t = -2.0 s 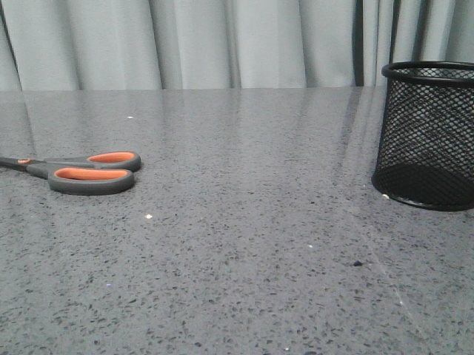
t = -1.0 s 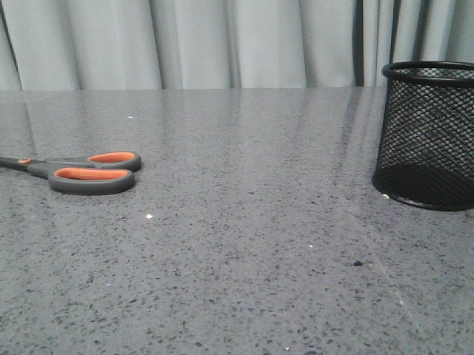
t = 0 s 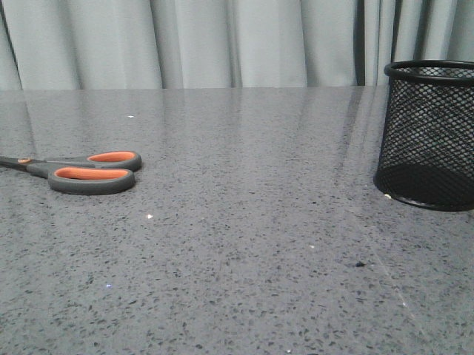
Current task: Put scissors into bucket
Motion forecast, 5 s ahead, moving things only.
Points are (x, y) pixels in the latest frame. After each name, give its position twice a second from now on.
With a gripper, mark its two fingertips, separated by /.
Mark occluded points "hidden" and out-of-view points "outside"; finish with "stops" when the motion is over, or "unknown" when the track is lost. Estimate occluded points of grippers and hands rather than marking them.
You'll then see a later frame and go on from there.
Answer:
grey and orange scissors: (59, 169) (59, 169) (59, 169) (59, 169) (59, 169) (59, 169) (59, 169) (59, 170) (62, 171) (69, 134) (77, 80)
robot's left gripper: outside outside outside (24, 119)/(4, 152) (51, 164)/(29, 195) (68, 155)/(39, 197) (82, 186)/(57, 218) (77, 202)/(52, 233) (73, 205)/(57, 227) (76, 205)/(66, 219) (108, 30)/(106, 48)

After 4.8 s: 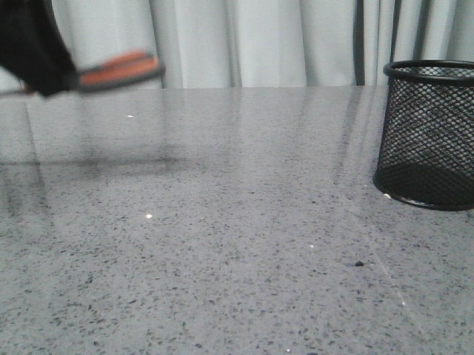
grey and orange scissors: (77, 80) hidden hidden hidden hidden hidden (459, 10) (464, 73) (460, 85) (451, 82) (443, 80)
robot's left gripper: (87, 125)/(81, 139) outside outside outside outside stops

